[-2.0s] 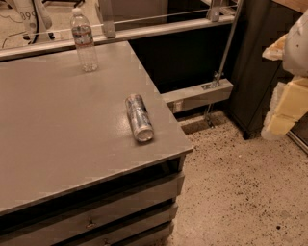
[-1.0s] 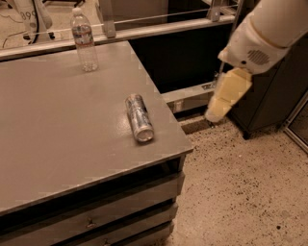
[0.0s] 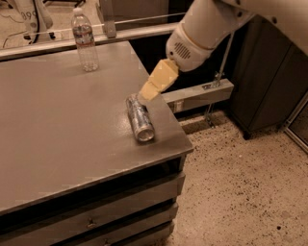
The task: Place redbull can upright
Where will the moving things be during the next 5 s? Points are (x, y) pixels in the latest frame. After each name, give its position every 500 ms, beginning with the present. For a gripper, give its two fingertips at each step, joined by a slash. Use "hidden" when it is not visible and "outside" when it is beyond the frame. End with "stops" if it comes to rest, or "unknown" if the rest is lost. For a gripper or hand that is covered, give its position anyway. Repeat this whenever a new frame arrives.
silver and blue Red Bull can: (139, 118) (139, 118) (139, 118) (139, 118) (139, 118) (139, 118) (139, 118) (139, 118) (143, 118) (145, 119) (140, 125)
robot gripper with yellow fingers: (142, 99)/(176, 59) (127, 107)/(170, 70) (111, 115)/(164, 80) (102, 122)/(161, 88) (106, 125)/(165, 93) (110, 128)/(169, 97) (107, 126)/(170, 99) (111, 123)/(170, 98) (124, 113)/(165, 100) (131, 107)/(156, 103) (126, 112)/(149, 109)

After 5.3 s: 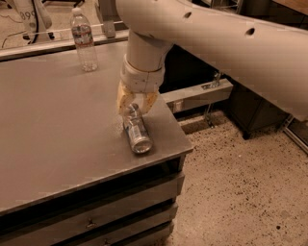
silver and blue Red Bull can: (137, 129) (134, 130) (131, 133) (140, 131) (141, 131) (140, 131) (141, 130) (139, 132) (138, 131) (140, 124) (145, 110)
robot gripper with yellow fingers: (123, 115)/(144, 112) (120, 117)/(141, 114) (117, 120)/(138, 116) (124, 120)/(147, 115) (110, 120)/(158, 111) (94, 121)/(166, 109) (91, 124)/(163, 110) (107, 131)/(148, 118) (116, 128)/(143, 118) (122, 116)/(144, 111) (129, 96)/(147, 95)

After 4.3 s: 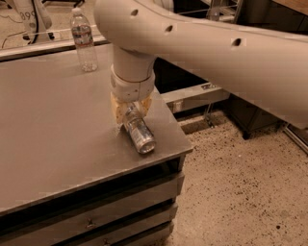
silver and blue Red Bull can: (138, 129) (144, 115) (146, 96) (146, 78) (141, 72) (136, 71) (134, 71) (135, 74) (136, 81) (137, 87) (138, 91)
robot gripper with yellow fingers: (120, 123)/(142, 116) (127, 102)/(146, 100) (132, 79)/(147, 82) (134, 57)/(145, 64) (129, 52)/(138, 55) (124, 54)/(133, 51) (121, 56)/(132, 49) (123, 67)/(135, 52) (126, 77)/(137, 59) (129, 86)/(139, 65) (132, 90)/(142, 70)

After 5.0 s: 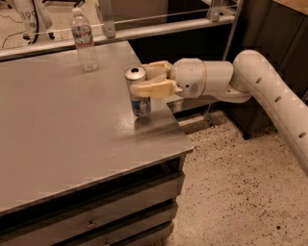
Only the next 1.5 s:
robot gripper with yellow fingers: (132, 90)/(142, 70) (135, 92)/(145, 73) (137, 90)/(147, 74) (141, 100)/(147, 69)

